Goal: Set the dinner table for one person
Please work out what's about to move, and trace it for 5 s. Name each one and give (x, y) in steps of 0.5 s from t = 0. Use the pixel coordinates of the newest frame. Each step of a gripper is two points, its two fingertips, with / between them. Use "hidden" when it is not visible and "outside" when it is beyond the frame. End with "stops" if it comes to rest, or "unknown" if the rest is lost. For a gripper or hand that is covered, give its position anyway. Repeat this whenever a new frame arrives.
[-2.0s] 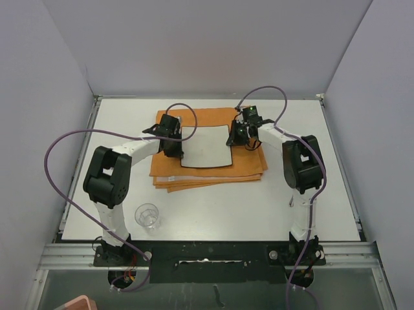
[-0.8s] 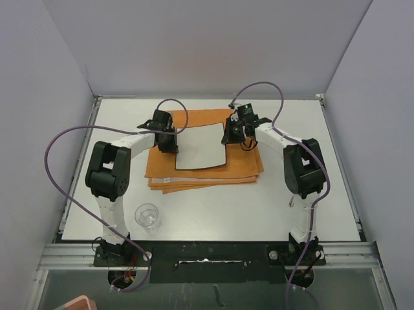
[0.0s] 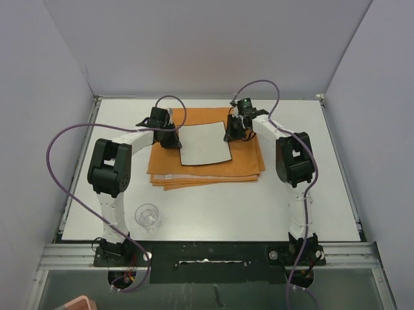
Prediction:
robot's left gripper: (180, 147)/(182, 147) (180, 147)/(183, 146) (180, 147)/(181, 146) (180, 147)/(181, 146) (180, 147)/(181, 146) (180, 145)/(181, 144) (181, 145)/(182, 145) (181, 138)/(185, 137) (180, 136)/(186, 135) (176, 143)/(181, 142) (176, 143)/(181, 143)
robot's right gripper: (224, 140)/(226, 140) (219, 140)/(226, 141) (222, 140)/(224, 140) (222, 139)/(225, 139) (223, 140)/(225, 140) (224, 140)/(227, 140) (226, 141)/(229, 141) (223, 138)/(225, 138) (218, 129)/(228, 129) (225, 136)/(235, 136) (223, 137)/(232, 138)

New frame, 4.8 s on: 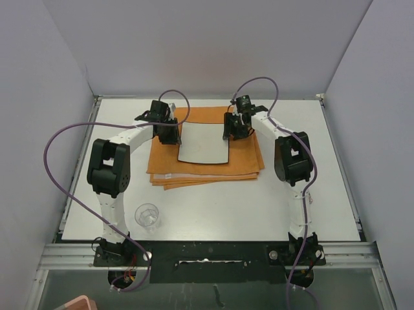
white square plate: (204, 143) (203, 143) (203, 143) (203, 142) (203, 142) (204, 141) (204, 141) (200, 142) (193, 146) (190, 148) (190, 148)
orange cloth placemat: (205, 147) (205, 147) (204, 147) (204, 147) (204, 147) (204, 147) (204, 147) (201, 148) (195, 151) (191, 152) (190, 152)
robot's left gripper: (176, 143)/(181, 143) (177, 144)/(181, 143) (179, 146)/(180, 146) (179, 146)/(180, 145) (179, 146)/(180, 145) (179, 146)/(181, 145) (179, 146)/(181, 146) (179, 146)/(181, 146) (184, 142)/(185, 142) (186, 142)/(187, 141) (153, 133)/(156, 133)
robot's right gripper: (223, 138)/(233, 139) (222, 137)/(231, 138) (225, 136)/(226, 136) (224, 136)/(226, 136) (224, 135)/(226, 135) (224, 133)/(226, 134) (223, 132)/(225, 132) (223, 132)/(225, 133) (217, 134)/(219, 134) (210, 141)/(221, 141) (229, 139)/(230, 139)

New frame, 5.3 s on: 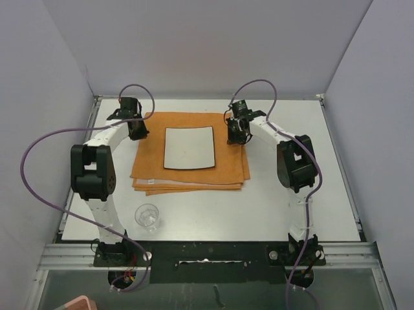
white square plate: (190, 148) (190, 148) (191, 148) (194, 147) (196, 146) stops
robot's left gripper: (145, 137)/(145, 137) (153, 141)/(153, 141) (159, 140)/(160, 140) (162, 141)/(163, 141) (165, 142)/(166, 141) (164, 142)/(167, 141) (162, 130)/(165, 129) (166, 134)/(167, 134) (171, 134)/(172, 133) (179, 130)/(180, 129) (165, 143)/(166, 143)
robot's right gripper: (228, 143)/(229, 143) (227, 149)/(228, 149) (230, 152)/(231, 152) (237, 145)/(238, 145) (239, 140)/(241, 141) (239, 137)/(240, 137) (223, 142)/(224, 142) (226, 144)/(227, 144) (227, 145)/(228, 145) (228, 147)/(229, 147) (230, 144)/(232, 144)

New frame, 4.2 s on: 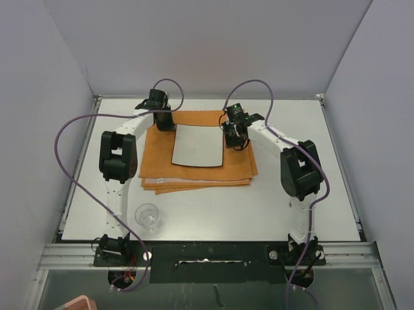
robot's left gripper: (174, 130)/(175, 130) (178, 133)/(179, 133) (158, 141)/(159, 141) (169, 149)/(170, 149) (171, 152)/(172, 152) (171, 152)/(172, 152) (171, 152)/(172, 152) (168, 149)/(169, 149) (161, 127)/(162, 127) (166, 133)/(167, 133) (167, 134)/(168, 134)
robot's right gripper: (227, 147)/(228, 147) (229, 146)/(231, 146) (231, 146)/(232, 146) (228, 137)/(229, 137) (227, 136)/(228, 136) (225, 135)/(226, 135) (215, 131)/(216, 131) (230, 138)/(232, 138) (229, 146)/(230, 146) (230, 153)/(231, 153) (226, 159)/(228, 158)

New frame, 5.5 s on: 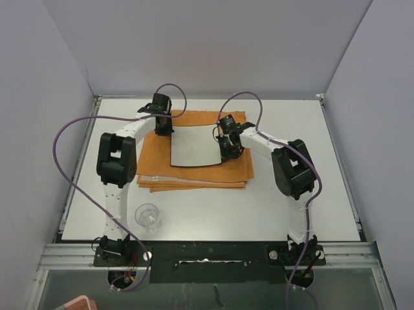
white square plate: (196, 146) (195, 146) (195, 146) (195, 146) (201, 147) (212, 148) stops
orange cloth placemat: (196, 150) (195, 150) (195, 150) (195, 150) (200, 151) (211, 153) stops
robot's left gripper: (169, 135)/(170, 135) (170, 135)/(171, 134) (167, 135)/(171, 134) (138, 100)/(146, 99) (135, 102)/(144, 101) (134, 103)/(143, 101) (140, 130)/(150, 129) (141, 165)/(153, 163) (126, 217)/(139, 213) (126, 223)/(139, 222) (133, 216)/(145, 215)
robot's right gripper: (223, 160)/(224, 160) (221, 161)/(223, 161) (225, 159)/(226, 159) (228, 158)/(229, 158) (235, 157)/(236, 157) (247, 158)/(248, 158) (251, 160)/(252, 160) (230, 121)/(242, 119) (235, 127)/(247, 125) (236, 128)/(246, 126) (234, 128)/(244, 126)

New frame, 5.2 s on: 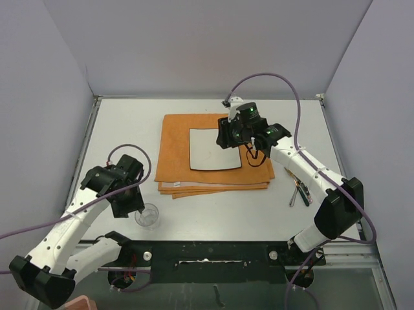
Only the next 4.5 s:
clear drinking glass: (148, 217) (148, 217) (148, 217) (152, 220) (159, 213) (181, 162) (201, 130) (210, 133) (214, 132) (217, 134)
robot's left gripper: (128, 216)/(139, 212) (132, 226)/(142, 222) (136, 225)/(145, 220) (140, 228)/(144, 225) (145, 231)/(147, 230) (172, 157)/(174, 156) (193, 135)/(194, 135) (200, 136)/(201, 136) (204, 135)/(205, 135) (207, 136)/(209, 135)
robot's right gripper: (217, 142)/(225, 139) (209, 148)/(216, 145) (210, 147)/(217, 143) (211, 146)/(218, 142) (212, 146)/(219, 142) (231, 138)/(241, 136) (248, 134)/(260, 133) (245, 133)/(257, 134) (239, 131)/(251, 132) (238, 132)/(249, 133)

